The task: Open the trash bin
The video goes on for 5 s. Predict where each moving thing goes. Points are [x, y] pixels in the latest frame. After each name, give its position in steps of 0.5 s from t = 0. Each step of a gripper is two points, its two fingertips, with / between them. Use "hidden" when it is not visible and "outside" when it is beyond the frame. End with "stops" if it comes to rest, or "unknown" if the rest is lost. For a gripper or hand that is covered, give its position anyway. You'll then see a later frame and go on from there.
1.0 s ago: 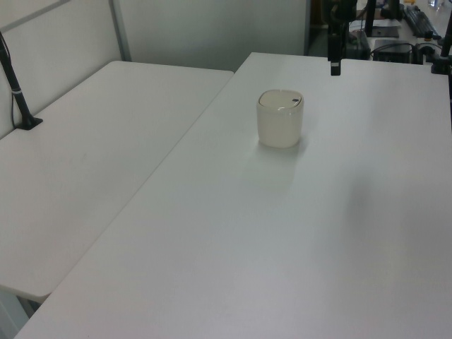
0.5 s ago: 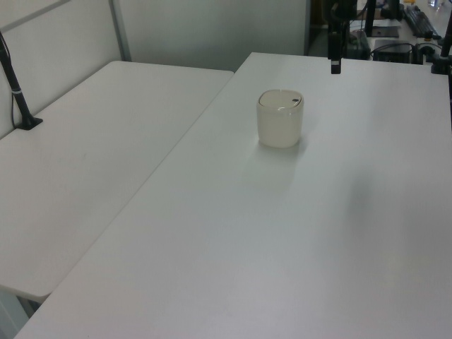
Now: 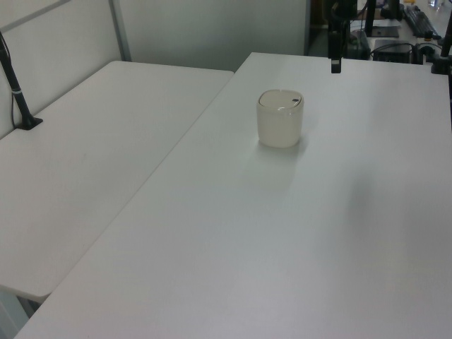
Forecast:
gripper: [342, 57]/[336, 72] [341, 64]/[337, 73] [337, 69]/[337, 69] [313, 71]/[313, 72] [291, 93]/[291, 93] [288, 96]/[288, 96] [291, 98]/[291, 98] [294, 96]/[294, 96] [315, 67]/[314, 69] [335, 60]/[333, 64] [339, 53]/[332, 67]

